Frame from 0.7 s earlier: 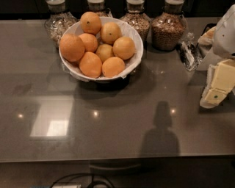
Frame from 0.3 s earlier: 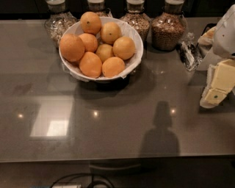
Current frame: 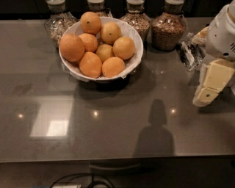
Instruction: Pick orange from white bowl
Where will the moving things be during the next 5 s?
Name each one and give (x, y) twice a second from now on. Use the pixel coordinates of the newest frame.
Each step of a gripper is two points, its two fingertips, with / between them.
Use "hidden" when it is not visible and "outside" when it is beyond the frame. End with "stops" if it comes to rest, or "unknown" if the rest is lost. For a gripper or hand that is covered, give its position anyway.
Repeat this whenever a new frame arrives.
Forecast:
robot gripper: (198, 103)/(193, 40) (164, 91)/(163, 34) (147, 83)/(147, 28) (136, 78)/(136, 21) (120, 74)/(122, 17) (95, 72)/(100, 15) (83, 75)/(88, 23) (81, 73)/(87, 22) (79, 71)/(86, 21) (77, 68)/(83, 20) (75, 65)/(80, 23)

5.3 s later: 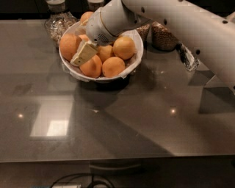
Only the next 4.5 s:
large orange: (72, 47) (72, 47) (72, 47) (72, 47) (72, 47) (72, 47) (72, 47) (74, 43) (81, 37) (96, 33)
robot gripper: (73, 64)/(79, 26) (71, 62)/(76, 26) (67, 61)/(73, 25) (67, 62)/(73, 27) (67, 61)/(72, 32) (67, 60)/(72, 33) (67, 60)/(72, 33) (69, 57)/(75, 29) (77, 53)/(82, 22) (93, 51)/(97, 19)

